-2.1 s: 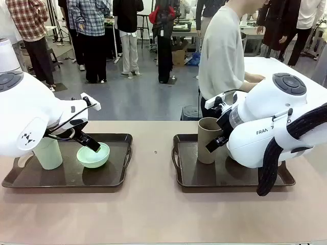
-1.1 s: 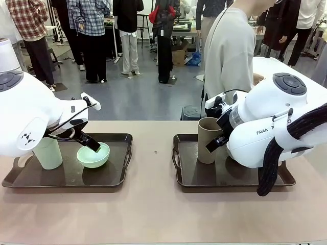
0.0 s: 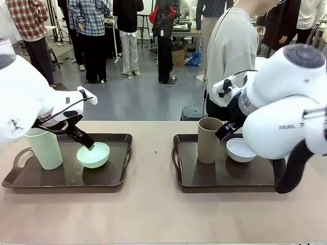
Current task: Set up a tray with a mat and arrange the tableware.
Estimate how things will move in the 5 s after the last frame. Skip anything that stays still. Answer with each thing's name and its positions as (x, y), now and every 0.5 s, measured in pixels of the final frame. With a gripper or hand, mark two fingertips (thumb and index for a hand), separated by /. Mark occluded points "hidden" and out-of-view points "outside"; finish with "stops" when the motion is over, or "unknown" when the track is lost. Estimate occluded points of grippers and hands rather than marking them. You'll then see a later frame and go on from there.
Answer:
blue cloth mat: hidden hidden hidden hidden (268, 82) (254, 86) (232, 91) (218, 96) (216, 103) (223, 107) (222, 108)
hand on the left: outside outside outside outside (264, 79)/(266, 84) (246, 80)/(247, 86) (220, 86)/(221, 92) (202, 90)/(202, 95) (198, 93)/(196, 100) (205, 95)/(202, 102) (206, 97)/(202, 103)
hand on the right: outside outside outside outside (263, 74)/(268, 75) (252, 77)/(257, 76) (234, 81)/(239, 79) (224, 86)/(231, 84) (227, 94)/(235, 96) (239, 98)/(245, 101) (239, 101)/(246, 104)
robot's left gripper: (92, 147)/(75, 136) (58, 161)/(39, 148) (44, 158)/(23, 144) (44, 145)/(24, 138) (29, 113)/(16, 124) outside outside outside outside stops
robot's right gripper: (239, 125)/(219, 138) (265, 139)/(240, 152) (280, 148)/(251, 160) (282, 143)/(254, 146) (326, 128)/(307, 112) outside outside outside stops

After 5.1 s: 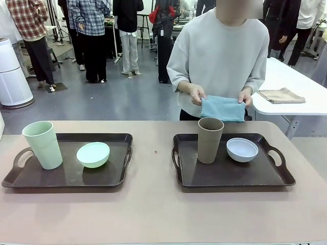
blue cloth mat: (222, 109) (220, 108) (211, 107) (203, 106) (193, 104) (203, 103) (206, 103) (208, 104) (209, 104) (207, 104) (207, 104)
hand on the left: (206, 97)/(202, 103) (203, 96)/(199, 102) (195, 93)/(192, 100) (188, 91)/(184, 97) (192, 82)/(191, 86) (198, 84)/(201, 87) (202, 85)/(204, 88) (206, 85)/(208, 88) (209, 84)/(210, 89) (207, 83)/(207, 90) (204, 85)/(203, 91)
hand on the right: (240, 102)/(246, 105) (237, 102)/(243, 105) (229, 102)/(234, 106) (221, 102)/(226, 107) (213, 100)/(214, 109) (208, 85)/(210, 93) (210, 85)/(213, 92) (212, 86)/(217, 91) (213, 84)/(219, 89) (214, 83)/(216, 89) (213, 83)/(215, 89)
robot's left gripper: outside outside outside outside outside (29, 100)/(25, 102) (107, 142)/(103, 122) (146, 155)/(142, 134) (155, 147)/(148, 129) (155, 147)/(149, 130) (191, 144)/(185, 123)
robot's right gripper: outside outside outside outside outside outside/(320, 101) (306, 131)/(277, 123) (287, 144)/(259, 137) (289, 144)/(261, 135) (288, 143)/(260, 136) (280, 146)/(254, 141)

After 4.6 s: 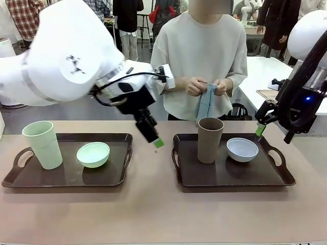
blue cloth mat: (206, 104) (207, 103) (207, 106) (211, 106) (212, 104) (211, 100) (211, 96) (213, 93) (213, 95) (204, 88) (204, 90)
hand on the left: (207, 83)/(206, 90) (203, 85)/(203, 92) (198, 86)/(197, 92) (188, 88)/(187, 93) (188, 85)/(188, 89) (195, 78)/(197, 80) (203, 70)/(206, 71) (201, 73)/(202, 77) (198, 63)/(199, 68) (200, 59)/(201, 61) (202, 63)/(203, 65)
hand on the right: (214, 83)/(216, 89) (213, 84)/(215, 88) (219, 85)/(221, 89) (234, 88)/(237, 92) (235, 85)/(238, 89) (226, 78)/(227, 80) (218, 70)/(216, 71) (221, 65)/(218, 65) (226, 72)/(223, 76) (218, 65)/(215, 65) (216, 67)/(213, 67)
robot's left gripper: (160, 145)/(154, 127) (194, 144)/(188, 124) (193, 135)/(191, 121) (192, 129)/(189, 115) (193, 128)/(189, 115) (189, 133)/(184, 121) (194, 138)/(190, 126) (195, 144)/(195, 131) (200, 150)/(200, 137) (206, 153)/(204, 137) (207, 160)/(207, 144)
robot's right gripper: (286, 143)/(259, 136) (280, 147)/(254, 142) (275, 150)/(251, 147) (274, 154)/(250, 150) (274, 152)/(250, 149) (269, 146)/(245, 142) (264, 149)/(241, 145) (264, 150)/(241, 147) stops

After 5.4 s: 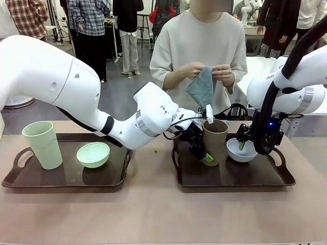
tall brown cup: (214, 142) (216, 141) (214, 141) (212, 137) (206, 117) (202, 91) stops
pale blue bowl: (242, 150) (242, 150) (240, 151) (240, 151) (253, 140) (275, 115) (278, 111) stops
blue cloth mat: (204, 92) (203, 94) (207, 94) (211, 91) (212, 84) (215, 96) (222, 125) (227, 143) (231, 157) (235, 171) (235, 171)
hand on the left: (203, 66)/(204, 69) (205, 70)/(207, 72) (185, 72)/(186, 75) (169, 66)/(168, 70) (168, 50)/(166, 54) (168, 76)/(167, 81) (177, 112)/(178, 119) (178, 122)/(177, 129) (176, 127)/(174, 135) (174, 133)/(170, 141) (176, 120)/(175, 125)
hand on the right: (215, 68)/(212, 69) (214, 71)/(211, 74) (238, 72)/(235, 75) (258, 64)/(256, 68) (263, 45)/(260, 50) (270, 64)/(268, 68) (284, 110)/(283, 117) (279, 124)/(281, 131) (269, 129)/(274, 135) (260, 134)/(268, 139) (253, 119)/(259, 122)
robot's left gripper: (211, 161)/(209, 146) (215, 155)/(214, 151) (215, 156)/(213, 149) (212, 156)/(209, 145) (205, 133)/(201, 122) (201, 111)/(198, 99) stops
robot's right gripper: (264, 153)/(241, 149) (254, 155)/(248, 154) (251, 156)/(251, 156) (252, 155)/(251, 154) (266, 145)/(265, 145) (289, 119)/(288, 119) (294, 114)/(293, 114) stops

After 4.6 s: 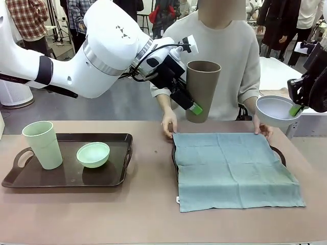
tall brown cup: (202, 91) (202, 91) (202, 91) (202, 91) (202, 102) (202, 114) (202, 127) (204, 136) (205, 139) stops
pale blue bowl: (278, 111) (278, 111) (278, 111) (278, 111) (272, 120) (264, 131) (256, 142) (249, 148) (244, 150) (242, 151) (242, 152)
hand on the left: (175, 132)/(172, 137) (177, 118)/(176, 122) (162, 121)/(160, 126) (173, 121)/(171, 127) outside outside outside (181, 140)/(180, 146) (226, 115)/(226, 120) (248, 102)/(246, 107) (261, 99)/(260, 103)
hand on the right: (256, 133)/(265, 136) (252, 116)/(257, 119) (231, 120)/(234, 124) (231, 121)/(233, 126) (228, 120)/(231, 124) (224, 118)/(226, 122) (220, 116)/(222, 120) (217, 104)/(221, 108) (230, 88)/(235, 89) (247, 83)/(253, 81) (256, 83)/(262, 81)
robot's left gripper: (200, 112)/(197, 100) (200, 112)/(197, 100) (200, 112)/(197, 100) (200, 112)/(197, 100) (198, 135)/(197, 123) (200, 146)/(201, 133) (201, 146)/(201, 134) (201, 154)/(202, 142) stops
robot's right gripper: (294, 115)/(293, 115) (294, 115)/(293, 115) (294, 115)/(293, 115) (294, 115)/(293, 115) (280, 131)/(279, 131) (268, 145)/(267, 145) (267, 146)/(266, 146) (262, 152)/(261, 152) (256, 152)/(255, 152) (255, 154)/(251, 154) (266, 151)/(245, 149)

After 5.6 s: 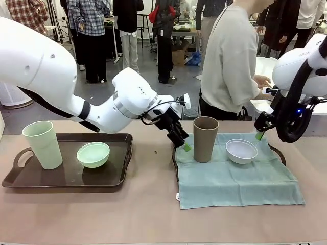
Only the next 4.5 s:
beige cloth mat: (276, 94) (262, 90) (259, 84) (256, 86) (237, 88) (198, 88) (161, 88) (131, 86) (109, 90) (102, 95)
hand on the left: (276, 96)/(278, 100) (272, 91)/(274, 96) (264, 83)/(266, 89) (254, 82)/(253, 88) (231, 82)/(228, 88) (190, 80)/(187, 85) (151, 78)/(148, 82) (123, 75)/(123, 79) (100, 77)/(102, 81) (91, 83)/(94, 86)
hand on the right: (266, 84)/(271, 83) (259, 84)/(266, 83) (253, 77)/(260, 75) (252, 78)/(258, 78) (237, 80)/(244, 82) (204, 81)/(210, 85) (171, 83)/(177, 87) (142, 84)/(144, 88) (120, 88)/(121, 94) (115, 94)/(117, 100)
robot's left gripper: (188, 150)/(187, 138) (151, 140)/(145, 128) (143, 119)/(126, 110) (145, 124)/(130, 114) (145, 123)/(130, 114) (133, 116)/(115, 107) (73, 116)/(53, 112) (59, 118)/(40, 115) (26, 102)/(10, 111) outside
robot's right gripper: (282, 141)/(259, 139) (299, 127)/(271, 127) (301, 124)/(272, 123) (301, 123)/(272, 122) (301, 122)/(272, 122) (307, 123)/(277, 121) outside/(300, 142) outside/(308, 144) outside outside

